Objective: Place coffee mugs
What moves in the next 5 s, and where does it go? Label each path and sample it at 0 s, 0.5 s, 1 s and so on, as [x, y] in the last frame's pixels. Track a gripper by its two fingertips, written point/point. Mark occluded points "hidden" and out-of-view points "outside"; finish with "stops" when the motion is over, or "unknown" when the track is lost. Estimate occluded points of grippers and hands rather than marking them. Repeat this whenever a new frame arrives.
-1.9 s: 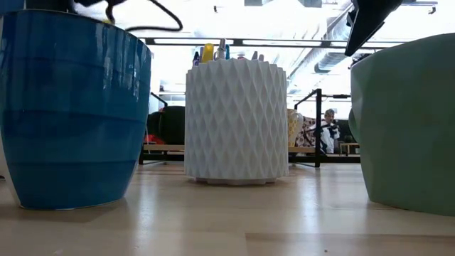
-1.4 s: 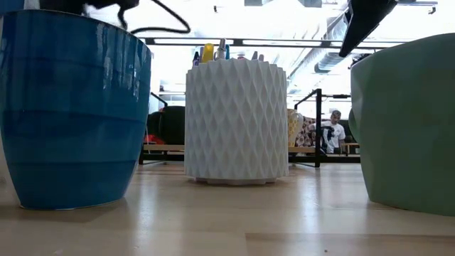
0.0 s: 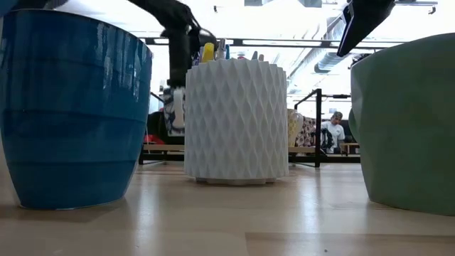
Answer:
blue and white patterned mug: [182, 112] [173, 120] stops
robot's left gripper: [181, 106]/[181, 106] [170, 113]/[170, 113] [167, 114]/[168, 114] [165, 99]/[166, 99] [162, 36]/[162, 32] outside outside outside outside outside outside
robot's right gripper: [342, 54]/[340, 56] [342, 54]/[340, 56] [342, 54]/[340, 56] [346, 66]/[344, 67] [358, 81]/[355, 81] [396, 84]/[392, 86] [416, 99]/[410, 101] [404, 100]/[397, 101] [401, 119]/[394, 118] [397, 138]/[395, 138] [336, 75]/[336, 75]

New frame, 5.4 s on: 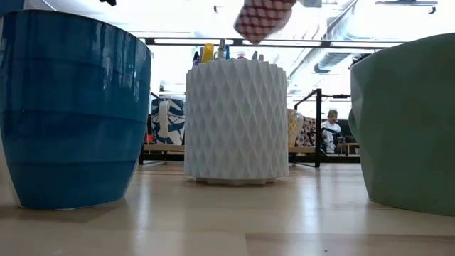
red and white patterned mug: [264, 15] hidden hidden hidden hidden hidden [284, 120] stops
robot's left gripper: outside outside [97, 22]/[93, 16] [86, 40]/[82, 34] [90, 40]/[86, 34] stops
robot's right gripper: [262, 14]/[262, 14] [230, 44]/[230, 44] [213, 66]/[213, 66] [218, 89]/[218, 89] [246, 102]/[246, 102] [268, 116]/[268, 116] [281, 117]/[281, 117] [285, 123]/[285, 123] [283, 120]/[282, 120] [284, 119]/[283, 118] [277, 85]/[278, 86]

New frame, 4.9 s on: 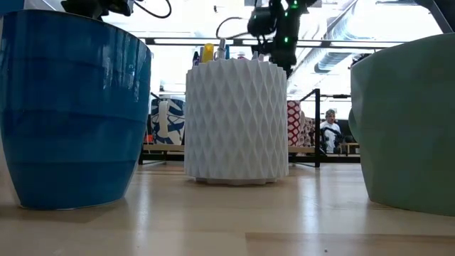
green mug: [425, 124] [425, 124] [425, 124] [425, 124] [425, 124] [425, 124] [425, 124] [426, 122] [428, 111] [430, 99] [419, 98]
robot's left gripper: [93, 40]/[89, 34] [92, 40]/[89, 34] [73, 29]/[70, 22] [48, 12]/[44, 1] [68, 45]/[65, 35] [73, 43]/[70, 32] stops
robot's right gripper: [277, 94]/[277, 94] [282, 44]/[282, 48] [344, 33]/[341, 37] [382, 56]/[381, 60] [380, 70]/[378, 74] [376, 73]/[372, 78] [384, 70]/[377, 75] [366, 52]/[345, 68] [384, 70]/[355, 88] [390, 113]/[364, 124] [374, 117]/[368, 120]

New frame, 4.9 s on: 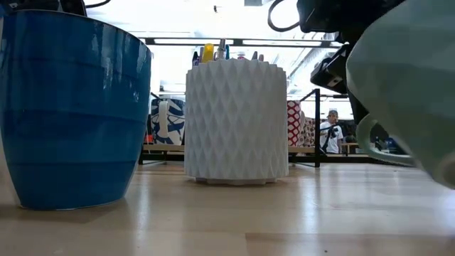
green mug: [432, 90] [367, 131] [347, 118] [327, 122] hidden hidden hidden hidden hidden [160, 139] [156, 139]
robot's right gripper: [384, 114]/[369, 121] [333, 94]/[333, 94] [331, 76]/[331, 76] [315, 84]/[315, 84] [289, 87]/[289, 87] [261, 79]/[261, 79] [245, 74]/[245, 74] [232, 82]/[232, 82] [228, 101]/[228, 101] stops

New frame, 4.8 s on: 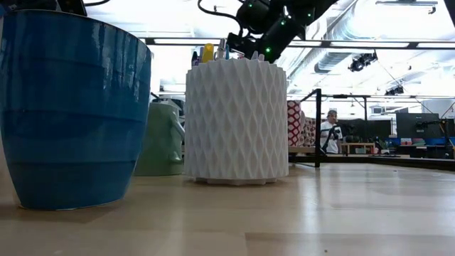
pink patterned mug: hidden hidden hidden hidden hidden hidden hidden hidden [454, 117] [392, 84] [292, 52]
robot's left gripper: [74, 44]/[70, 34] [74, 44]/[70, 34] [72, 45]/[68, 35] [73, 45]/[69, 36] [77, 48]/[74, 40] [77, 49]/[74, 40] [77, 49]/[75, 40] [77, 49]/[75, 40] [82, 54]/[81, 47] stops
robot's right gripper: [227, 98]/[227, 98] [226, 98]/[226, 98] [261, 62]/[261, 62] [395, 35]/[395, 35] outside outside outside outside outside [383, 83]/[383, 83] [282, 57]/[282, 57]

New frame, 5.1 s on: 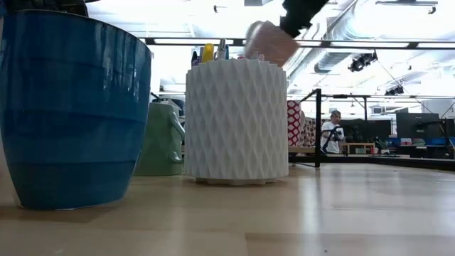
pink patterned mug: [270, 46] [238, 45] [227, 55] hidden hidden hidden hidden hidden hidden hidden hidden
robot's right gripper: [267, 52]/[267, 52] [236, 48]/[236, 48] [224, 62]/[224, 62] [229, 101]/[229, 101] [240, 115]/[240, 115] [245, 116]/[245, 116] [245, 116]/[245, 116] [245, 116]/[245, 116] [244, 115]/[244, 115] [244, 113]/[244, 112] [239, 88]/[240, 89]

